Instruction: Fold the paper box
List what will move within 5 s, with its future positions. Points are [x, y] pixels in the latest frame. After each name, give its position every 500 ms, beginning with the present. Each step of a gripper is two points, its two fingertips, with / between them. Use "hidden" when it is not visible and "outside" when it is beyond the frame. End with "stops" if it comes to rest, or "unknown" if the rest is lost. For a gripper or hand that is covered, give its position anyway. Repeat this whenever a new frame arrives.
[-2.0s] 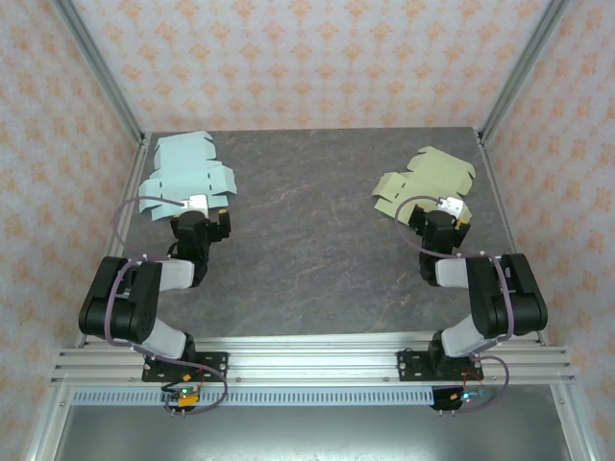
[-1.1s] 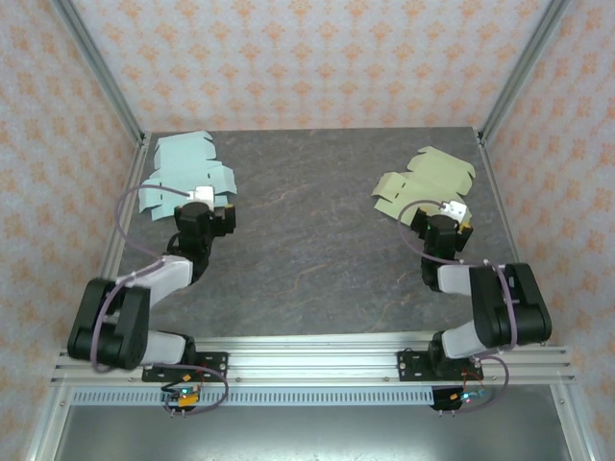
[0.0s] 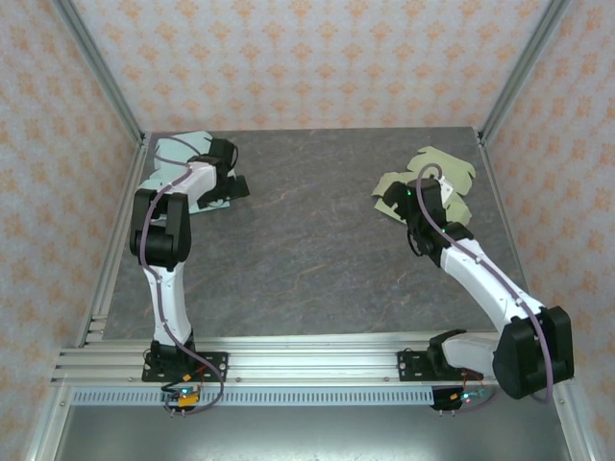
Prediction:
light blue paper box: [186, 178] [193, 181] [236, 194] [278, 207] [329, 225] [329, 224] [327, 219] [322, 215] [321, 215] [316, 212] [315, 205]
robot's left gripper: [209, 203]/[238, 194] [278, 223]/[307, 214] [188, 183]/[216, 168] [264, 212]/[290, 201] [311, 197]/[335, 182] [288, 203]/[317, 194] [281, 218]/[310, 210] [248, 177]/[275, 161] [278, 189]/[307, 181] [281, 199]/[309, 192] [280, 203]/[307, 190]
robot's right gripper: [397, 191]/[424, 210] [389, 179]/[414, 199] [376, 178]/[402, 196] [377, 181]/[402, 200] [377, 191]/[394, 216] [383, 204]/[391, 231] [373, 203]/[376, 215] [364, 186]/[367, 191] [373, 199]/[377, 214] [362, 194]/[364, 202] [359, 188]/[359, 188]

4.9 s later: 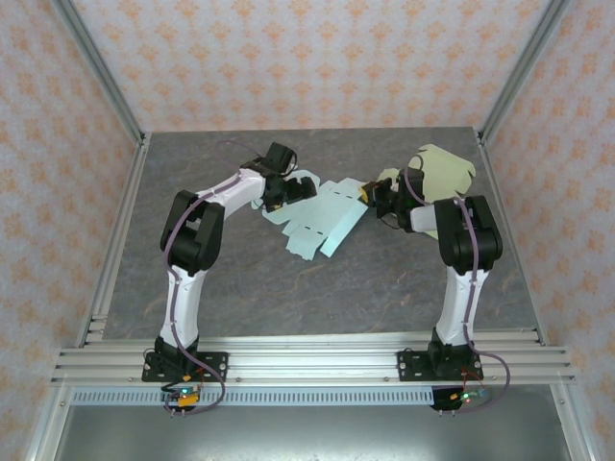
light blue paper box: [313, 210] [323, 182] [316, 208] [314, 216] [315, 212] [316, 207] [314, 204] [330, 240] [345, 255] [359, 248] [365, 233]
robot's left gripper: [282, 205]/[310, 195] [232, 150]/[253, 126] [222, 204]/[242, 181] [255, 240]/[281, 226] [283, 248]/[295, 242] [300, 250]/[309, 244] [280, 223]/[303, 208] [269, 169]/[295, 167] [306, 213]/[324, 220] [317, 213]/[317, 213] [315, 206]/[315, 206]
robot's right gripper: [360, 189]/[360, 189] [344, 146]/[344, 146] [274, 234]/[289, 220] [358, 186]/[377, 188] [358, 226]/[369, 241] [355, 231]/[358, 239] [354, 201]/[355, 202] [358, 214]/[358, 214] [357, 210]/[357, 210] [347, 199]/[354, 192] [326, 206]/[342, 208]

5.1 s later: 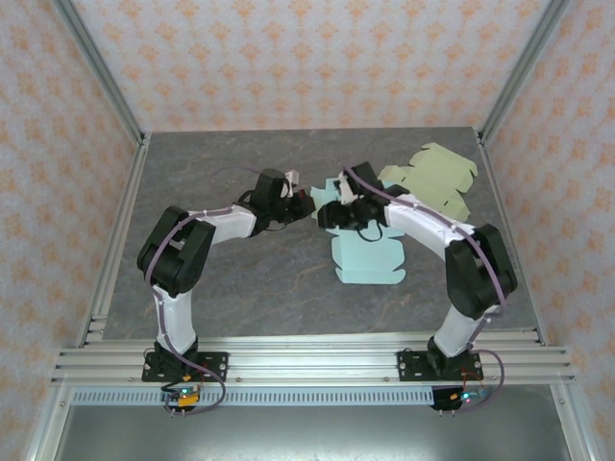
light blue paper box: [365, 230] [365, 230] [364, 230] [362, 231] [357, 231] [352, 231] [347, 230] [344, 217] [332, 197] [331, 196] [336, 197]
robot's left gripper: [315, 206]/[315, 206] [315, 208]/[315, 208] [313, 209]/[313, 209] [311, 210]/[311, 210] [305, 217]/[305, 217] [302, 207]/[302, 207] [297, 207]/[297, 207] [273, 204]/[283, 202] [265, 214]/[278, 213] [279, 209]/[291, 210] [299, 210]/[304, 211]
robot's right gripper: [322, 221]/[337, 222] [330, 226]/[346, 226] [315, 223]/[341, 222] [335, 218]/[354, 219] [343, 198]/[357, 213] [326, 168]/[332, 195] [336, 184]/[337, 190] [330, 191]/[330, 191] [315, 161]/[315, 162] [312, 176]/[312, 176] [315, 178]/[315, 178]

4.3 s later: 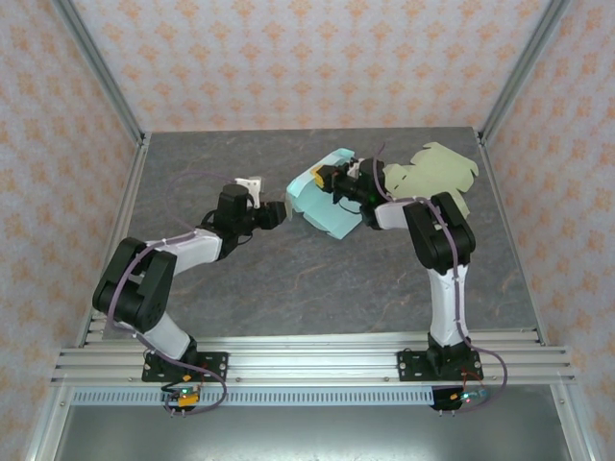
light blue paper box: [329, 195] [334, 197] [339, 198] [344, 200] [341, 203] [338, 206] [336, 208] [334, 210] stops
robot's left gripper: [271, 207]/[284, 207] [293, 209]/[300, 210] [310, 209]/[316, 211] [305, 208]/[318, 210] [298, 207]/[311, 210] [285, 209]/[301, 215] [277, 210]/[296, 215] [279, 220]/[298, 227] [286, 213]/[296, 217] [284, 212]/[298, 217] [292, 211]/[302, 214]
robot's right gripper: [312, 172]/[312, 172] [314, 178]/[314, 178] [316, 182]/[316, 182] [321, 181]/[321, 181] [322, 181]/[322, 181] [318, 185]/[318, 185] [314, 188]/[314, 188] [312, 190]/[312, 190] stops

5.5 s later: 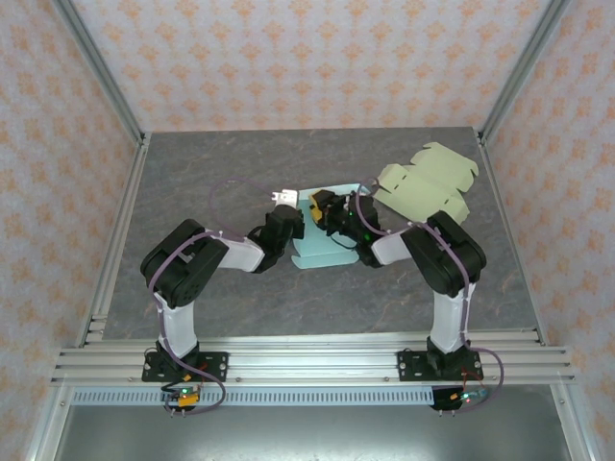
light blue paper box: [327, 225] [318, 237] [324, 250] [319, 252] [320, 250] [320, 250] [307, 229] [309, 221] [310, 216] stops
robot's left gripper: [292, 210]/[295, 210] [288, 214]/[291, 215] [303, 221]/[307, 223] [303, 220]/[308, 222] [303, 220]/[306, 221] [301, 219]/[303, 220] [283, 210]/[285, 210] [290, 198]/[291, 198] [293, 200]/[294, 200] stops
robot's right gripper: [311, 195]/[311, 206] [348, 153]/[355, 167] [321, 208]/[338, 212] [312, 215]/[327, 219] [310, 211]/[324, 217] [313, 209]/[325, 218] [351, 188]/[365, 191] [363, 187]/[374, 184] [346, 194]/[352, 190] [338, 203]/[346, 199] [335, 200]/[347, 196]

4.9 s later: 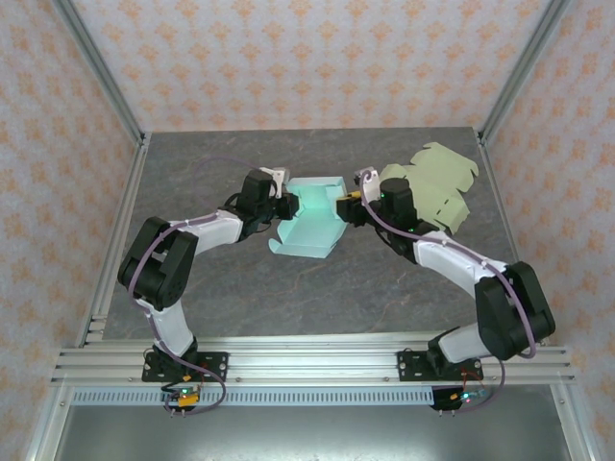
light blue paper box: [311, 216] [320, 217] [325, 218] [325, 219] [326, 220] [321, 219] [309, 216] [308, 221] [303, 221] [308, 221] [309, 220]
robot's left gripper: [296, 201]/[297, 201] [295, 205]/[296, 205] [298, 211]/[299, 211] [298, 213]/[299, 213] [294, 214]/[295, 213] [284, 204]/[285, 204] [286, 197]/[287, 198] [297, 200]/[298, 200] stops
robot's right gripper: [337, 201]/[348, 197] [339, 193]/[352, 191] [345, 189]/[357, 189] [348, 187]/[355, 187] [343, 192]/[354, 192] [349, 188]/[365, 184] [347, 206]/[359, 194] [338, 221]/[343, 213] [327, 218]/[334, 212] [333, 216]/[345, 204] [334, 205]/[341, 198]

